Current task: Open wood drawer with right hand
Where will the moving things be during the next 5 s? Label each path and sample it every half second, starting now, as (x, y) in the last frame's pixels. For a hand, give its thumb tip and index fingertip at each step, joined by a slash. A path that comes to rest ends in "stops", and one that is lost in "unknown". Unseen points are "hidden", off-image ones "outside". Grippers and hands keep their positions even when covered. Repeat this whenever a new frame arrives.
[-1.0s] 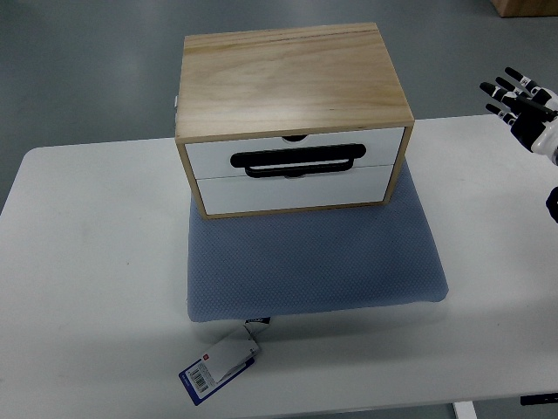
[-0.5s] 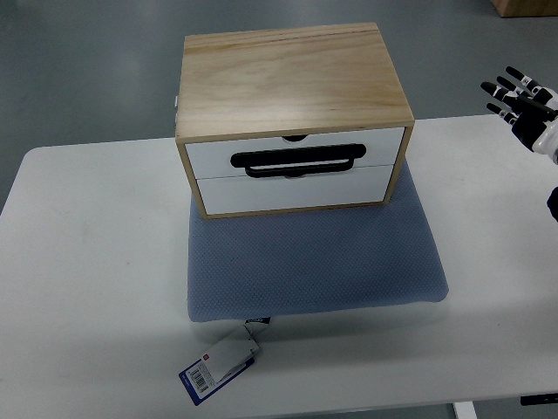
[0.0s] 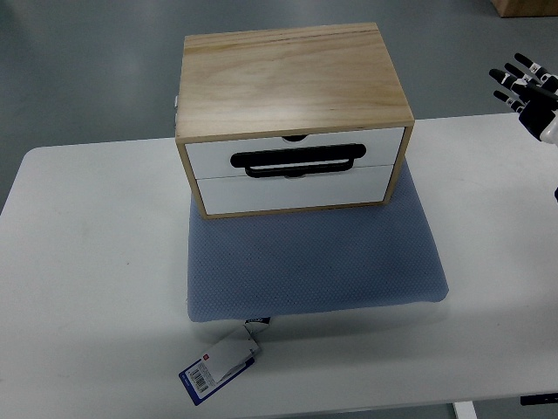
right robot hand: (491, 72)/(516, 55) (492, 75)/(516, 58) (495, 75)/(518, 57) outside outside outside (374, 111)/(323, 50) (352, 138)/(302, 81) (323, 171)/(274, 119) (306, 194)/(260, 146) (312, 202)/(272, 153)

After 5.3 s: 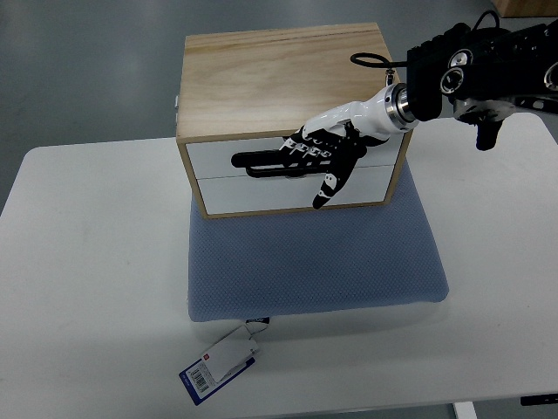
white drawer with black handle: (296, 154) (295, 162) (294, 170) (295, 173) (296, 171) (298, 169) (299, 172) stops
right robot hand: (316, 207)/(280, 157) (321, 223)/(277, 177) (326, 239)/(275, 196) (327, 245)/(273, 204) (325, 239)/(274, 195) (325, 237)/(276, 188) (330, 244)/(277, 194) (335, 242)/(277, 194) (326, 178)/(266, 122) outside outside

